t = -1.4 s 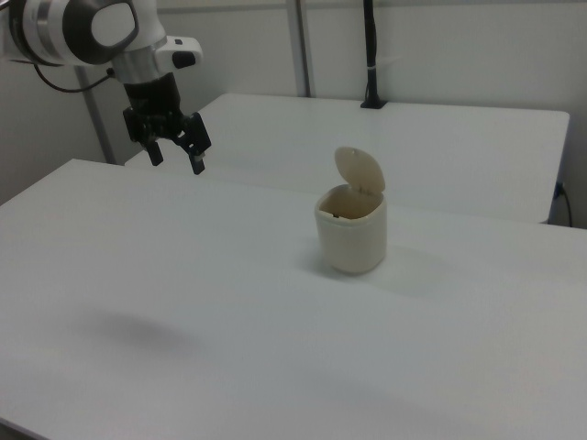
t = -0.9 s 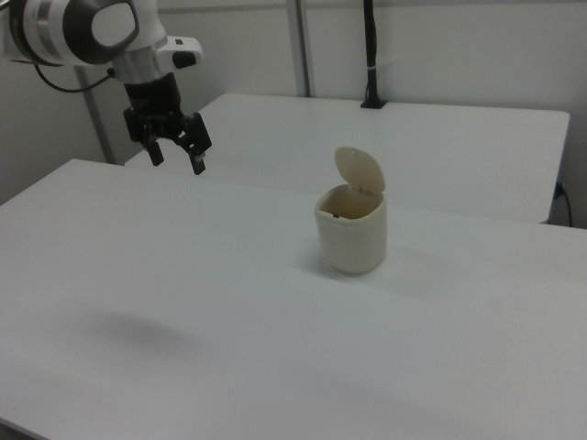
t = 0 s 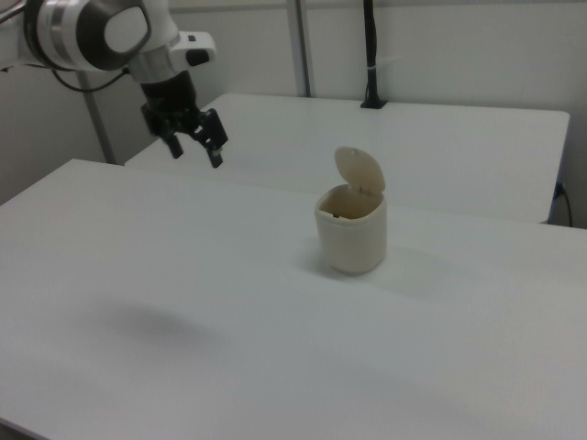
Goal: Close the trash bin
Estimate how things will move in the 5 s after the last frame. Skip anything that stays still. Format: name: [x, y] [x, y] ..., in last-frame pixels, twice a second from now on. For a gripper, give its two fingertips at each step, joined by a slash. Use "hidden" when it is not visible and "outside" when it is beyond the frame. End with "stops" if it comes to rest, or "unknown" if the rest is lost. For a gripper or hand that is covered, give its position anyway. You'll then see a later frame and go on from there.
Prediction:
cream trash bin with hinged lid: [352, 215] [352, 215] [352, 215] [352, 215] [352, 215] [352, 216] [352, 217] [352, 221] [351, 225] [350, 228] [348, 229]
gripper: [219, 164]/[183, 156] [263, 148]/[243, 126] [320, 125]/[317, 107] [353, 125]/[353, 124] [358, 138]/[358, 138] [359, 146]/[359, 146] [362, 148]/[362, 148] [359, 153]/[359, 152] [352, 168]/[352, 168] [343, 198]/[343, 197] [340, 202]/[340, 202]

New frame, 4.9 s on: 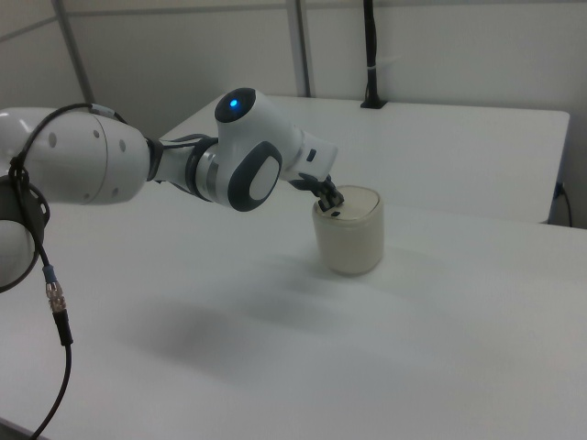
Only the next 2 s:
gripper: [341, 201]/[340, 201] [340, 202]/[340, 201] [316, 181]/[316, 180] [242, 162]/[236, 149] [191, 168]/[162, 153]

